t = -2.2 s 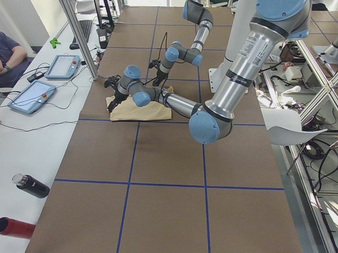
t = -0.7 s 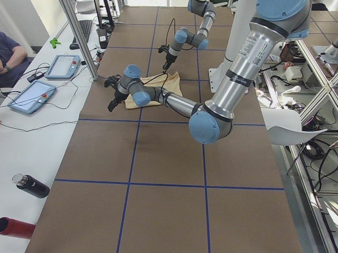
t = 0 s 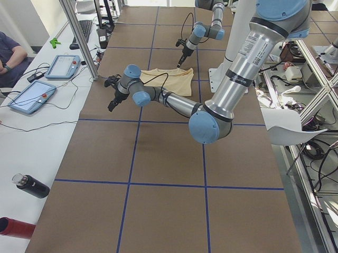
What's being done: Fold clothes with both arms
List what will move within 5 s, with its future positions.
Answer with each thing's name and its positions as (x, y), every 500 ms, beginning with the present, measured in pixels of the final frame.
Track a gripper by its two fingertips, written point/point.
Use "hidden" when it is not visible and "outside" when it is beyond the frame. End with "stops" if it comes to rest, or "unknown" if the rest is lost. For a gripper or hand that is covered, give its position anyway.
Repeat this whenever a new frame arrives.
robot's left gripper: (111, 111)/(119, 103) (111, 110)/(119, 103) (111, 110)/(119, 103) (111, 110)/(119, 103) (111, 110)/(119, 103) (111, 110)/(120, 102) (114, 108)/(122, 100) (134, 99)/(139, 88) (167, 93)/(169, 82) (182, 95)/(183, 84) (184, 95)/(185, 89)
robot's right gripper: (178, 67)/(179, 66) (175, 67)/(177, 61) (178, 74)/(178, 66) (179, 77)/(179, 68) (179, 75)/(178, 66) (179, 68)/(178, 59) (180, 62)/(179, 53) (174, 63)/(175, 56) stops

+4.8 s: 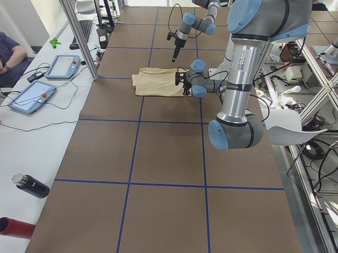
pale yellow garment: (164, 82) (164, 82) (164, 82) (164, 82) (164, 82) (164, 82) (164, 82) (164, 82) (168, 81) (172, 79) (174, 78)
robot's left gripper: (184, 95)/(184, 89) (186, 97)/(186, 91) (188, 97)/(188, 92) (188, 94)/(188, 93) (188, 93)/(188, 93) (188, 93)/(188, 93) (188, 93)/(188, 93) (188, 93)/(188, 93) (190, 89)/(190, 88) (202, 79)/(202, 79) (195, 76)/(195, 76)
robot's right gripper: (173, 62)/(174, 57) (173, 62)/(174, 57) (173, 62)/(174, 57) (173, 63)/(175, 58) (176, 68)/(178, 63) (177, 71)/(179, 67) (177, 71)/(178, 69) (178, 71)/(178, 71) (180, 68)/(180, 68) (191, 59)/(191, 59) (185, 61)/(185, 61)

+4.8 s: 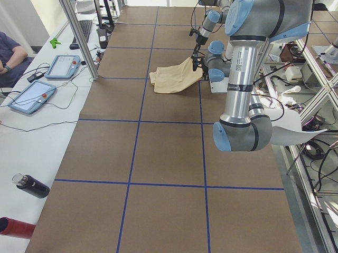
pale yellow garment: (175, 77) (170, 79) (168, 79) (166, 79) stops
robot's left gripper: (201, 78)/(201, 77) (179, 75)/(179, 75) (158, 83)/(158, 82) (149, 90)/(150, 86) (142, 94)/(147, 85) stops
robot's right gripper: (190, 59)/(190, 59) (175, 60)/(175, 60) (163, 62)/(163, 62) (156, 67)/(157, 64) (158, 68)/(162, 62) (171, 75)/(173, 69) (169, 74)/(170, 72) (161, 71)/(161, 71) (149, 66)/(149, 66) (156, 72)/(158, 70) (160, 74)/(164, 69)

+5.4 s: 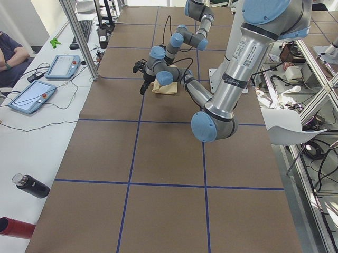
robot's left gripper: (142, 94)/(148, 86) (142, 94)/(148, 86) (142, 94)/(148, 85) (142, 94)/(148, 85) (142, 93)/(148, 84) (140, 93)/(147, 85) (125, 111)/(137, 103) (125, 148)/(137, 136) (143, 173)/(150, 156) (157, 177)/(163, 159) (155, 182)/(161, 164)
robot's right gripper: (161, 74)/(165, 68) (165, 75)/(169, 70) (163, 71)/(163, 71) (149, 65)/(149, 65) (146, 63)/(146, 63) (143, 44)/(145, 41) (153, 20)/(152, 14) (168, 8)/(166, 3) (174, 6)/(173, 1) stops

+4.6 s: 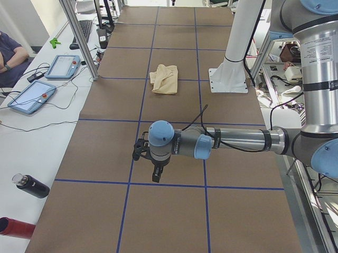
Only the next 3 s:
robot's left gripper: (158, 178)/(163, 160) (155, 182)/(161, 165) (156, 185)/(161, 168) (156, 186)/(162, 168) (156, 185)/(162, 167) (155, 184)/(161, 166) (156, 180)/(162, 163)

